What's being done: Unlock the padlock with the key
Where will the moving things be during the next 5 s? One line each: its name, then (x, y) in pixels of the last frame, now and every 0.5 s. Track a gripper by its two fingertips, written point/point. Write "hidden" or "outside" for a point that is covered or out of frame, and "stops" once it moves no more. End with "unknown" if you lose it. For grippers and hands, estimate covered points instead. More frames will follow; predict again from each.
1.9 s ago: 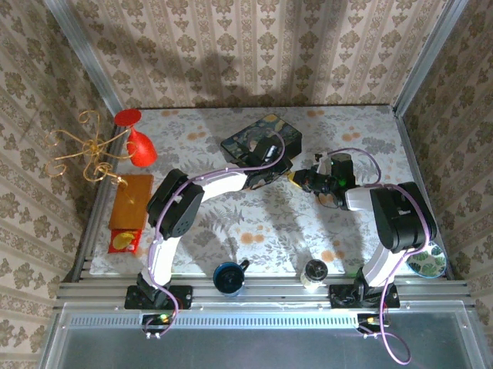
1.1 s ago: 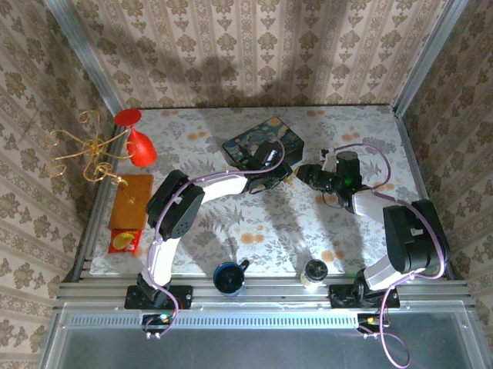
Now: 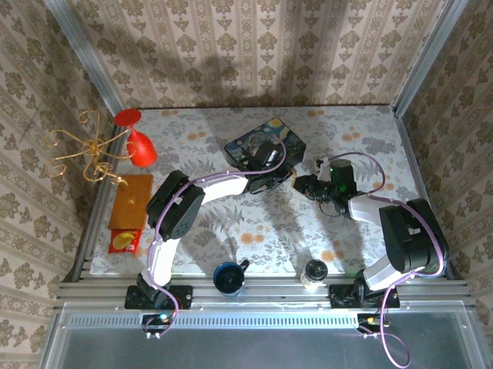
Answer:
robot's left gripper: (289, 173)/(289, 173) (281, 179)/(294, 170) (282, 173)/(296, 164) (275, 177)/(296, 165) (273, 176)/(295, 165) (274, 178)/(296, 167) (273, 174)/(292, 164) (274, 173)/(293, 162) (268, 177)/(284, 168) (274, 181)/(289, 174) (274, 178)/(287, 172)
robot's right gripper: (292, 184)/(294, 185) (304, 174)/(309, 177) (305, 166)/(306, 167) (298, 165)/(300, 167) (294, 165)/(295, 165) (295, 171)/(295, 172) (306, 184)/(308, 185) (330, 186)/(332, 188) (328, 186)/(331, 188) stops

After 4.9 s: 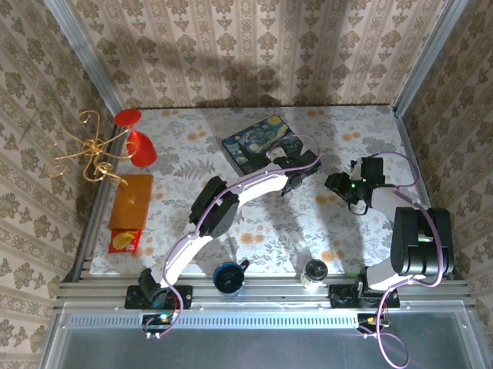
robot's left gripper: (274, 178)/(287, 171) (279, 178)/(287, 174) (283, 178)/(289, 175) (284, 180)/(290, 177) (286, 180)/(291, 177) (286, 179)/(292, 175) (287, 179)/(293, 174) (288, 178)/(294, 174) (287, 177)/(293, 173) (284, 178)/(289, 173) (285, 173)/(290, 169)
robot's right gripper: (327, 183)/(335, 189) (327, 185)/(334, 190) (318, 184)/(322, 187) (302, 182)/(305, 184) (300, 187)/(303, 189) (298, 185)/(301, 187) (297, 183)/(299, 185) (295, 182)/(296, 183) (294, 181)/(294, 181) (291, 182)/(291, 182) (292, 177)/(292, 178)

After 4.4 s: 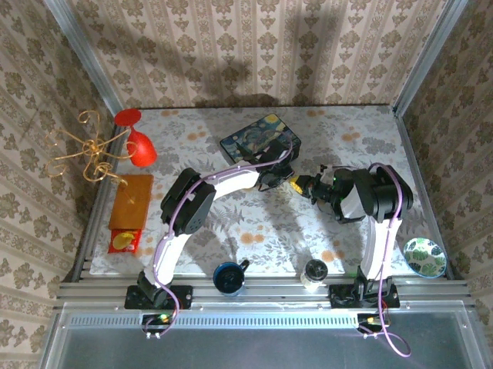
small brass padlock: (291, 178) (293, 178) (294, 178) (295, 178) (295, 178) (294, 178) (295, 178) (294, 177) (292, 175) (291, 170) (292, 166)
robot's left gripper: (284, 177)/(289, 173) (285, 174)/(290, 170) (287, 172)/(292, 168) (290, 175)/(296, 171) (291, 176)/(296, 172) (291, 177)/(296, 172) (292, 176)/(297, 172) (292, 177)/(297, 172) (290, 174)/(294, 170) (289, 169)/(293, 164) (293, 158)/(294, 157)
robot's right gripper: (291, 181)/(291, 181) (292, 178)/(292, 178) (294, 174)/(293, 183) (301, 180)/(305, 188) (301, 180)/(317, 189) (303, 183)/(308, 185) (301, 178)/(304, 180) (296, 180)/(298, 182) (293, 178)/(293, 179) (292, 173)/(292, 173) (292, 161)/(290, 167)

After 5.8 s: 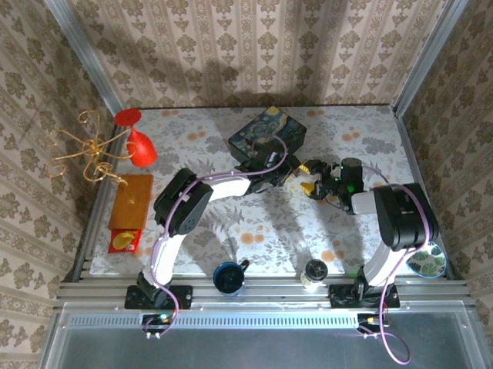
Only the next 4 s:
robot's left gripper: (291, 174)/(299, 165) (281, 179)/(298, 164) (252, 158)/(275, 148) (226, 148)/(250, 138) (228, 151)/(251, 142) (229, 154)/(252, 145) stops
robot's right gripper: (301, 167)/(302, 183) (306, 164)/(311, 172) (305, 158)/(312, 166) (304, 141)/(314, 149) (298, 121)/(311, 130) (288, 122)/(298, 128) (299, 134)/(310, 140) (297, 161)/(305, 164) (287, 165)/(295, 167)

